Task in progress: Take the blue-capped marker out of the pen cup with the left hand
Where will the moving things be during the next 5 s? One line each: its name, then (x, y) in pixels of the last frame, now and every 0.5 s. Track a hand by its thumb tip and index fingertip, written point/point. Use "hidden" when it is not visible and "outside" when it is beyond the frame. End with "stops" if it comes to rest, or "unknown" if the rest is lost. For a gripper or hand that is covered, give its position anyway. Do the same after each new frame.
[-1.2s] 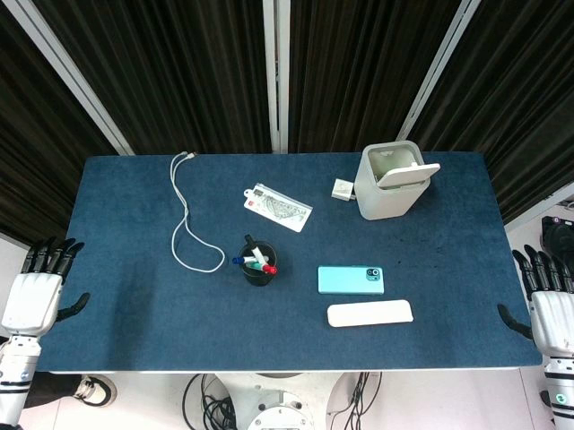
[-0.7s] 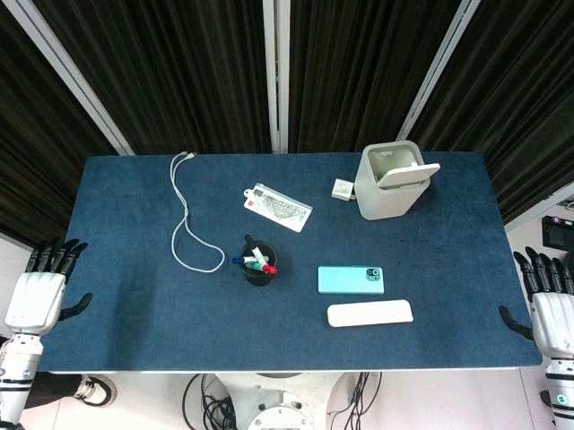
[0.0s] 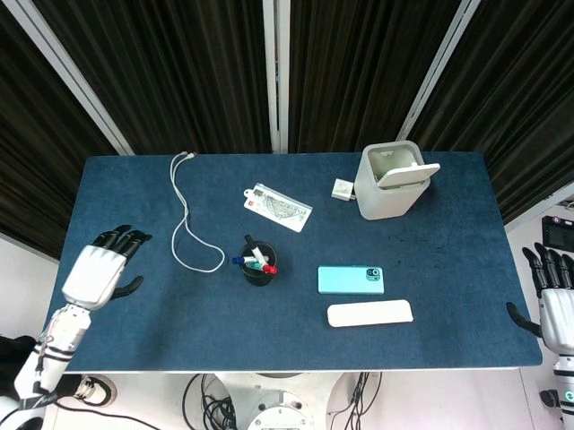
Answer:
blue-capped white marker: (248, 260) (248, 260) (248, 260) (248, 260) (249, 260) (246, 259) (213, 248) (162, 233) (143, 241) (146, 268) (141, 267)
left robot hand: (141, 278)/(150, 236) (202, 269)/(215, 234) (224, 270)/(237, 241) (236, 267)/(246, 248) (241, 266)/(244, 255) (237, 265)/(239, 256) (203, 256)/(204, 248) (152, 243)/(152, 235) (135, 249)/(134, 240) (143, 271)/(144, 219) (112, 268)/(102, 211)
right robot hand: (508, 304)/(524, 249) (511, 303)/(528, 248) (515, 304)/(532, 249) (516, 304)/(533, 250) (517, 306)/(534, 251) (519, 306)/(537, 251) (519, 306)/(537, 251) (518, 307)/(535, 252) stops

